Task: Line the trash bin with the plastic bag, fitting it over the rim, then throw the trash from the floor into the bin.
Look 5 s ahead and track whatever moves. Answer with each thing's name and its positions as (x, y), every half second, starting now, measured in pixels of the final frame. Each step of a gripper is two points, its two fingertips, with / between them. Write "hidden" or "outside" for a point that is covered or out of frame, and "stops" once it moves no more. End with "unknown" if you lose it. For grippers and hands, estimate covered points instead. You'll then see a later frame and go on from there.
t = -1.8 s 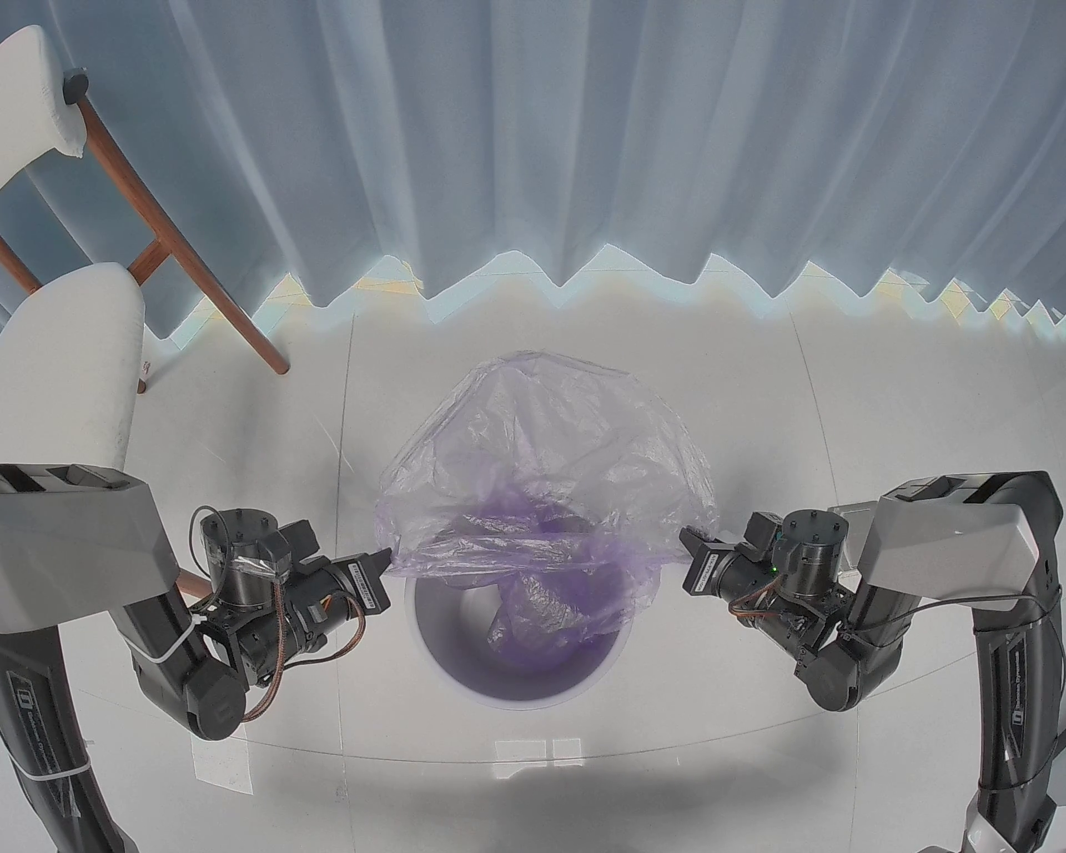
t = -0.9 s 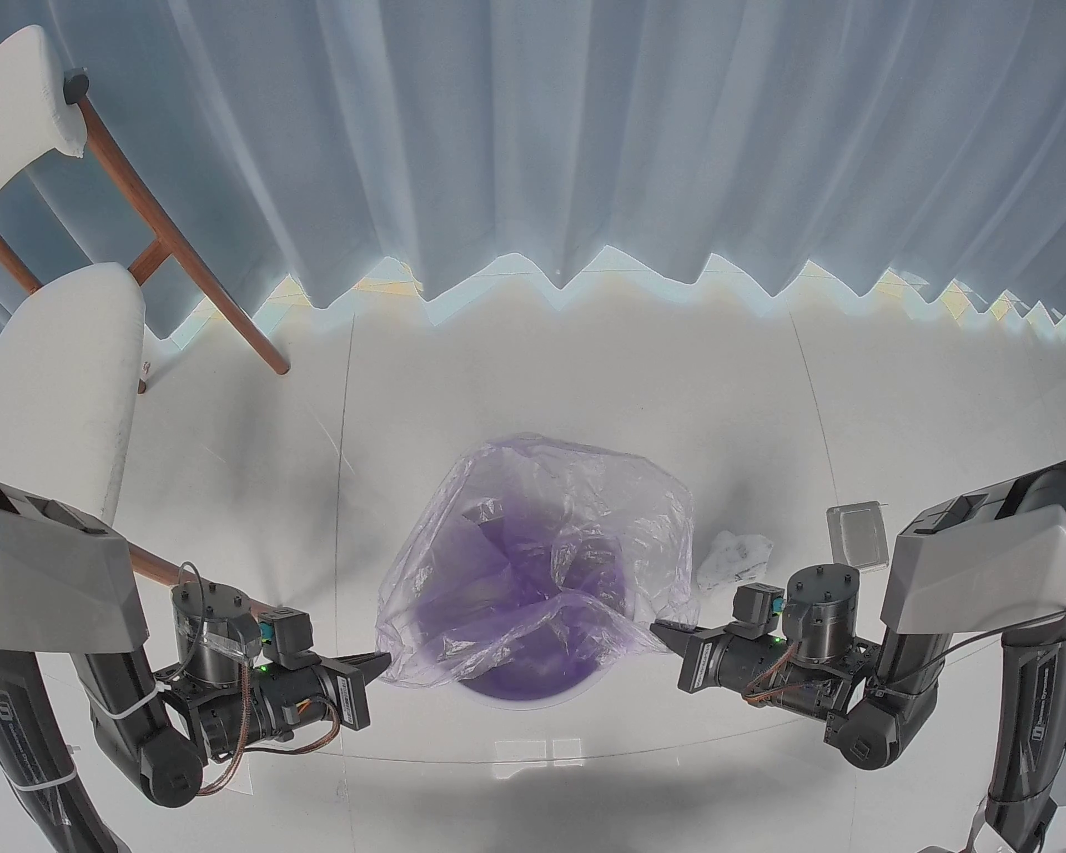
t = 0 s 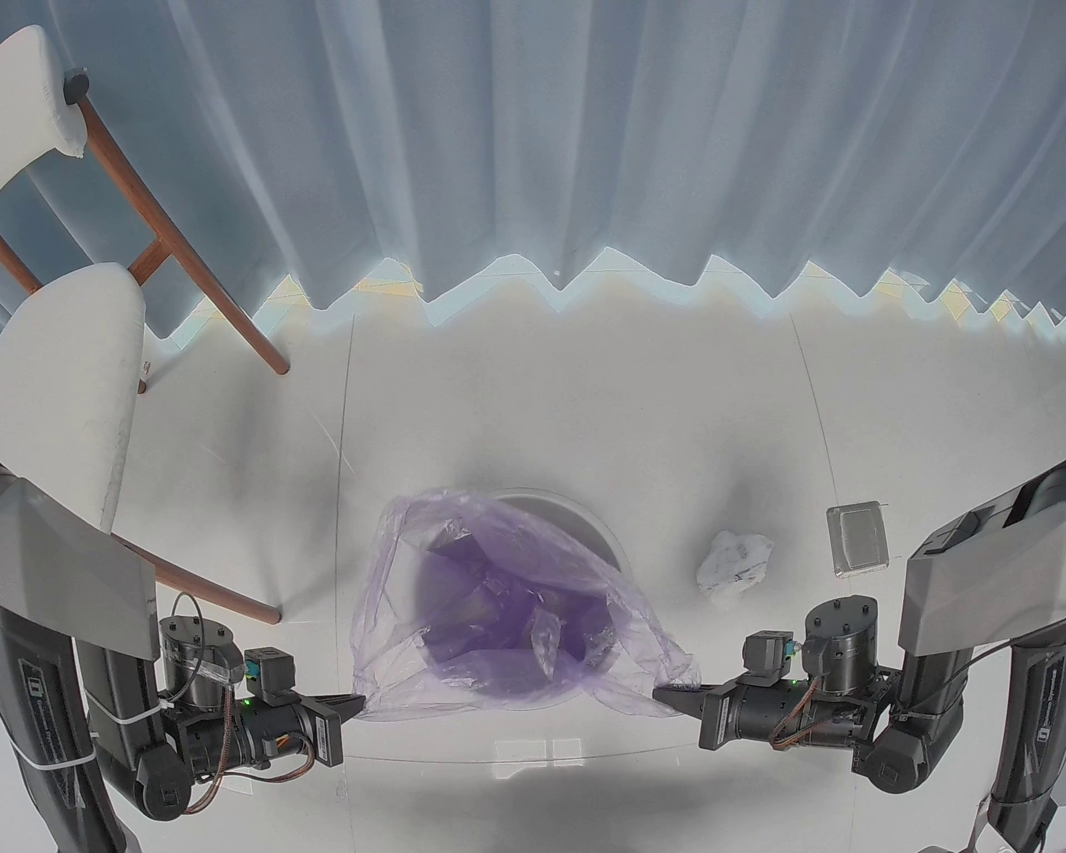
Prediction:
purple plastic bag: (508, 613) (502, 612) (496, 611) (496, 611) (496, 611) (496, 611) (508, 596) (519, 579) (526, 558) stops
robot's left gripper: (360, 700)/(363, 701) (347, 690)/(370, 699) (320, 635)/(387, 662) (316, 582)/(397, 615) (320, 558)/(405, 584) (342, 564)/(424, 587) (397, 574)/(401, 575) (423, 525)/(426, 524) (419, 471)/(421, 469) (430, 481)/(431, 479) (405, 486)/(406, 483)
robot's right gripper: (660, 697)/(663, 696) (638, 698)/(682, 682) (643, 712)/(700, 670) (629, 725)/(689, 658) (606, 688)/(676, 625) (596, 658)/(667, 605) (634, 595)/(637, 593) (657, 516)/(659, 517) (674, 511)/(675, 512) (668, 495)/(670, 497) (667, 489)/(669, 491)

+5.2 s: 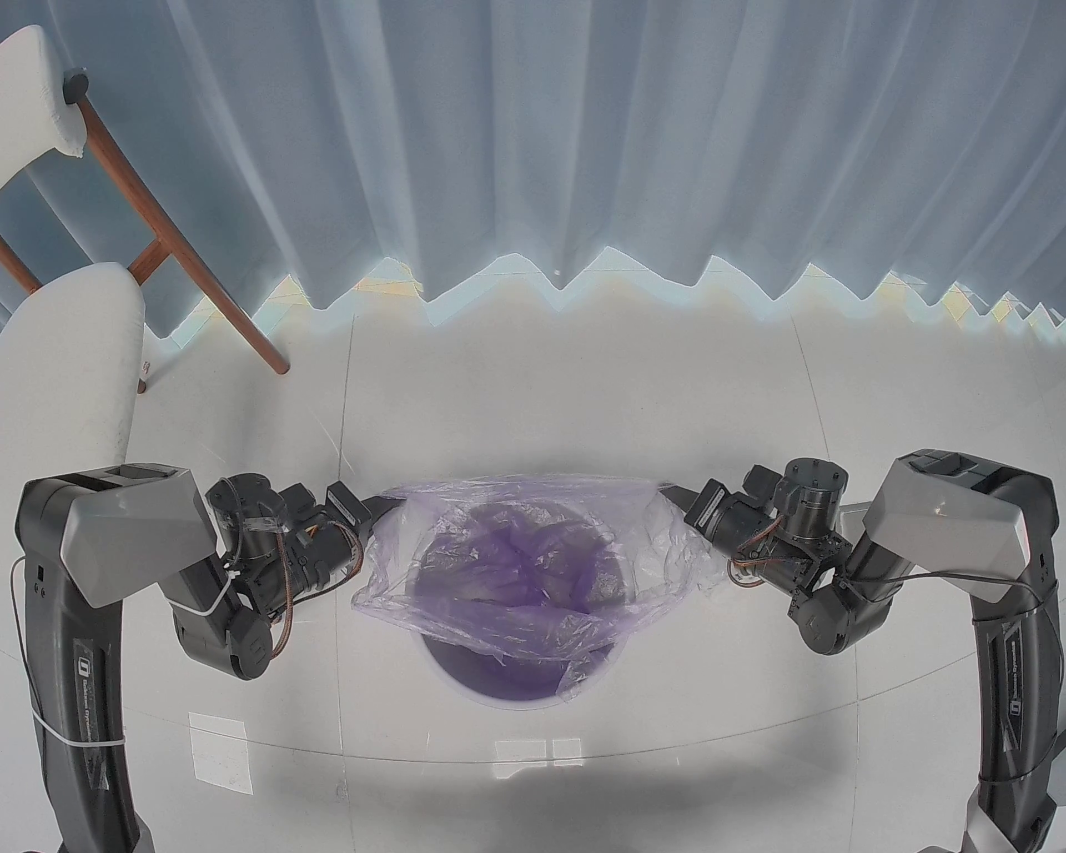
purple plastic bag: (530, 570) (528, 574) (526, 582) (526, 608) stops
round trash bin: (520, 598) (519, 598) (519, 605) (525, 633) stops
robot's left gripper: (402, 496)/(403, 493) (402, 506)/(403, 504) (395, 537)/(396, 534) (380, 567)/(387, 548) (347, 577)/(362, 516) (356, 660)/(379, 600) (379, 708)/(411, 654) (394, 708)/(428, 655) (395, 702)/(429, 650) (410, 666)/(412, 663) (410, 666)/(411, 664)
robot's right gripper: (663, 491)/(665, 493) (657, 499)/(659, 501) (661, 521)/(663, 523) (671, 533)/(684, 545) (689, 506)/(717, 547) (686, 551)/(721, 586) (640, 630)/(684, 656) (623, 641)/(665, 672) (600, 681)/(646, 705) (593, 677)/(638, 704) (605, 626)/(637, 667)

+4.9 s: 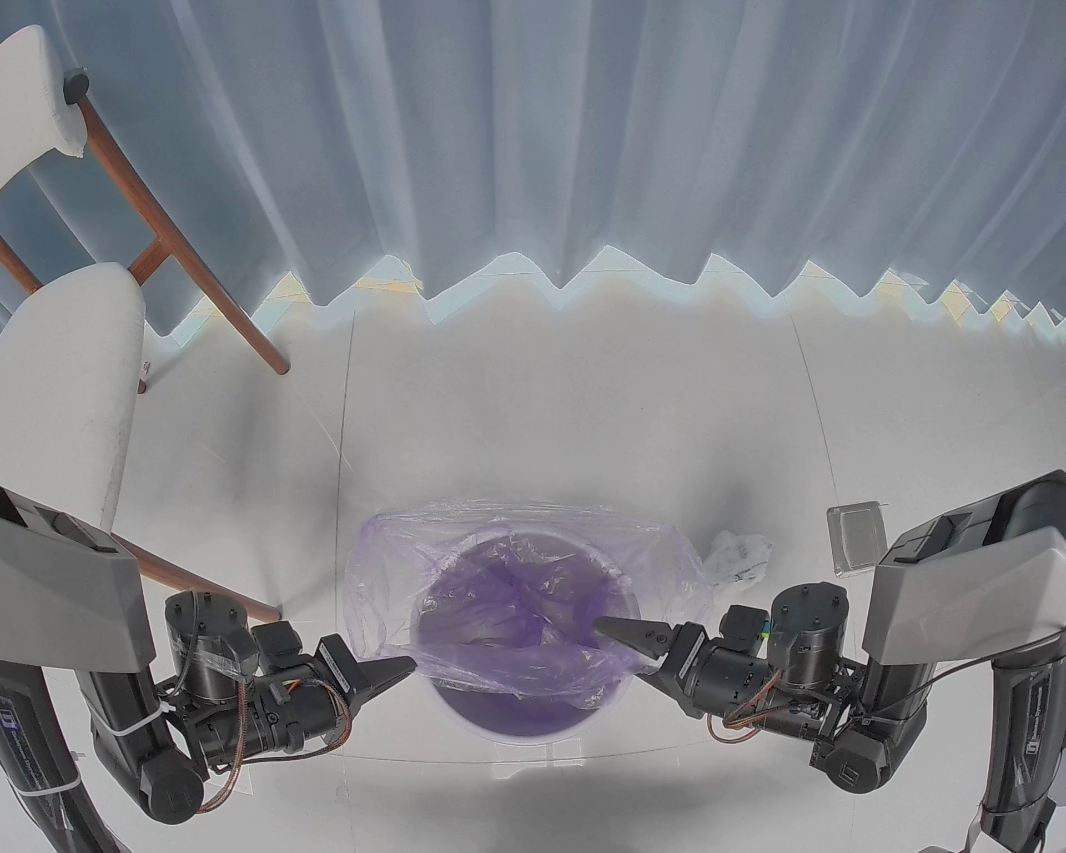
purple plastic bag: (525, 601) (522, 614) (526, 643) (531, 654) (528, 647) (527, 645) (528, 646) (529, 646) (530, 646) (523, 645) (519, 644)
robot's left gripper: (411, 667)/(412, 664) (408, 698)/(410, 696) (418, 756)/(421, 755) (403, 779)/(407, 779) (392, 753)/(395, 752) (348, 735)/(418, 719) (333, 659)/(407, 652) (343, 603)/(428, 622) (368, 587)/(444, 601) (382, 586)/(386, 586) (383, 576)/(386, 575)
robot's right gripper: (600, 630)/(635, 672) (624, 678)/(627, 679) (621, 762)/(624, 761) (625, 768)/(629, 767) (621, 750)/(629, 749) (573, 781)/(649, 765) (548, 744)/(625, 730) (552, 711)/(631, 696) (552, 711)/(631, 695) (551, 718)/(630, 703) (550, 722)/(628, 707)

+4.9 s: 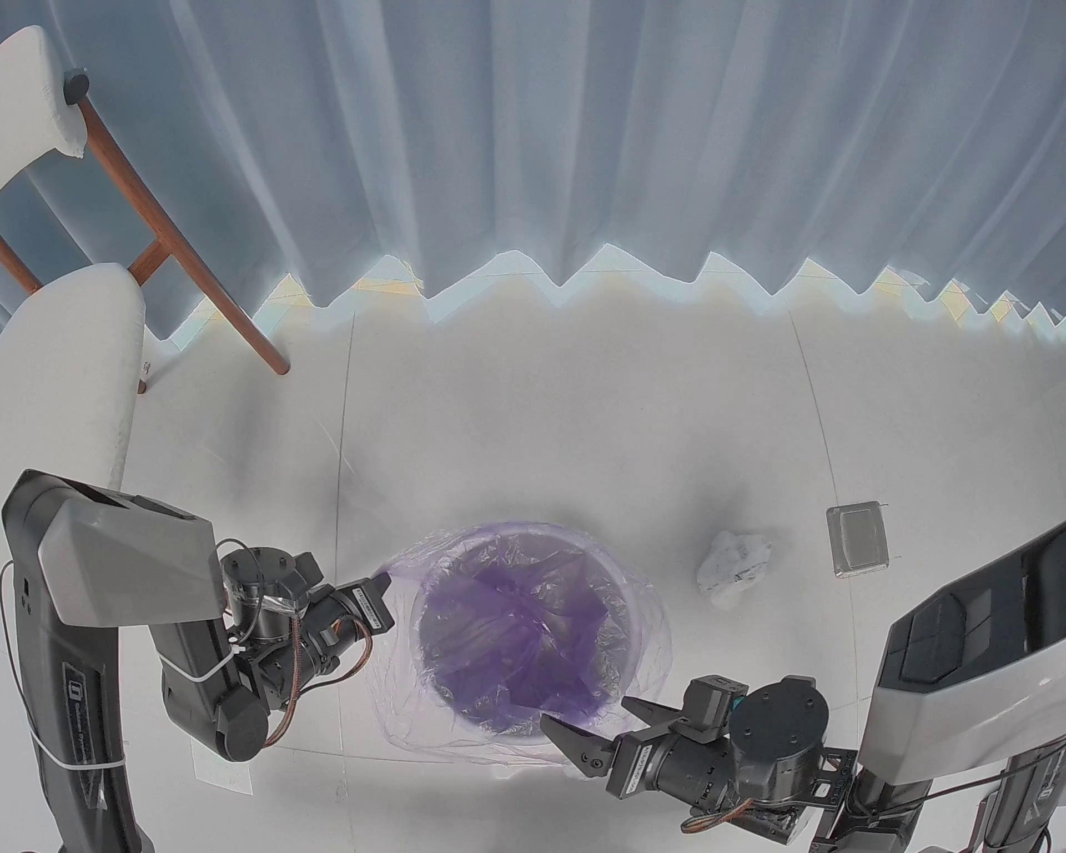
purple plastic bag: (518, 645) (522, 640) (524, 637) (514, 624) (507, 615) (509, 614) (516, 619) stops
robot's left gripper: (383, 580)/(387, 579) (385, 581)/(387, 579) (392, 581)/(394, 579) (370, 587)/(394, 534) (357, 544)/(354, 471) (351, 578)/(373, 522) (364, 574)/(394, 524) (373, 600)/(413, 558) (352, 590)/(393, 545) (311, 452)/(341, 398) (304, 402)/(340, 360)
robot's right gripper: (550, 721)/(629, 706) (548, 727)/(627, 712) (548, 727)/(626, 713) (547, 726)/(625, 713) (549, 702)/(626, 693) (552, 698)/(629, 690) (553, 704)/(631, 693) (553, 714)/(631, 703) (555, 716)/(632, 705) (569, 669)/(645, 668) (646, 590)/(724, 592)

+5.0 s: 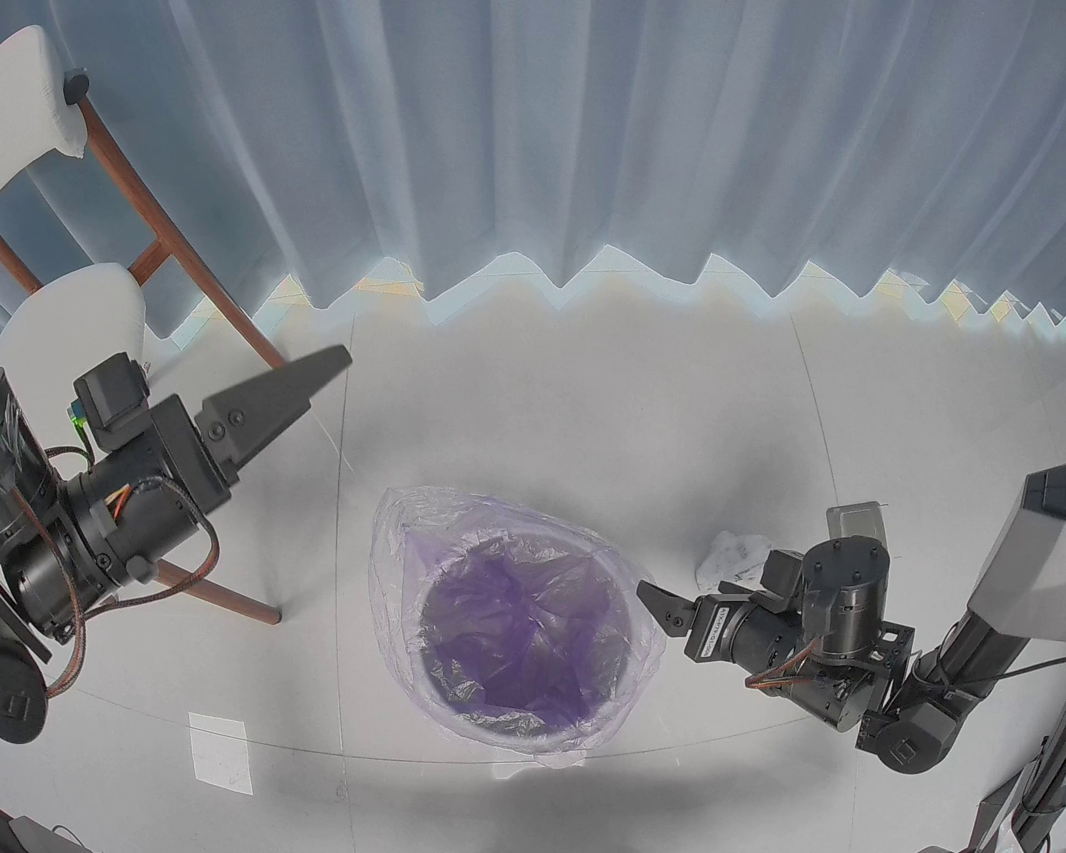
purple plastic bag: (515, 623) (515, 623) (515, 623) (515, 623) (515, 623) (516, 624) (517, 624) (510, 640) (515, 603) (535, 520) (515, 555)
round trash bin: (526, 635) (526, 635) (526, 635) (526, 635) (526, 635) (529, 635) (531, 636) (527, 646) (527, 602) (551, 517) (537, 555)
robot's left gripper: (304, 402)/(340, 360) (310, 397)/(363, 376) (317, 428)/(382, 444) (319, 441)/(390, 477) (319, 441)/(390, 479) (319, 446)/(391, 486) (319, 448)/(391, 487) (319, 440)/(391, 478) (323, 445)/(397, 479) (308, 457)/(371, 440) (275, 429)/(326, 399)
robot's right gripper: (646, 590)/(724, 592) (638, 612)/(720, 604) (611, 635)/(692, 622) (615, 615)/(697, 600) (606, 630)/(695, 603) (587, 648)/(673, 619) (611, 635)/(692, 611) (625, 629)/(635, 627) (626, 576)/(638, 577) (656, 480)/(666, 485) (667, 476)/(676, 480)

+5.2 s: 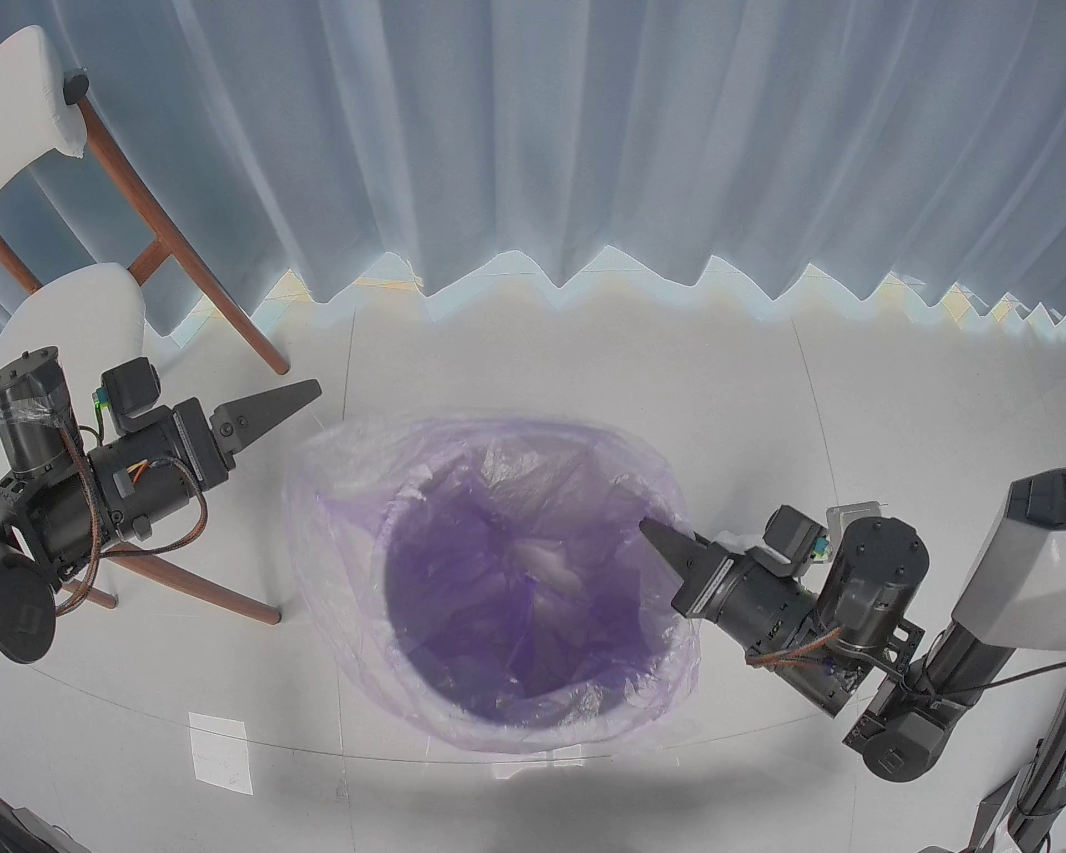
purple plastic bag: (503, 581) (485, 656) (474, 685) (471, 694) (462, 709) (459, 710) (465, 675) (485, 677) (506, 679) (521, 693) (528, 696)
round trash bin: (528, 583) (509, 662) (497, 693) (492, 703) (478, 729) (471, 725) (476, 675) (492, 676) (508, 678) (520, 693) (527, 696)
robot's left gripper: (268, 416)/(313, 389) (301, 496)/(330, 487) (305, 528)/(339, 535) (316, 547)/(339, 554) (326, 530)/(328, 530) (331, 534)/(333, 535) (334, 546)/(336, 546) (316, 520)/(343, 521) (240, 438)/(264, 417) (338, 506)/(369, 492) (330, 503)/(411, 538)
robot's right gripper: (648, 525)/(657, 527) (622, 596)/(632, 596) (615, 615)/(625, 615) (610, 619)/(620, 619) (598, 647)/(607, 645) (594, 643)/(603, 641) (622, 582)/(630, 582) (631, 570)/(638, 570) (624, 591)/(634, 591) (622, 621)/(634, 619) (623, 625)/(636, 622)

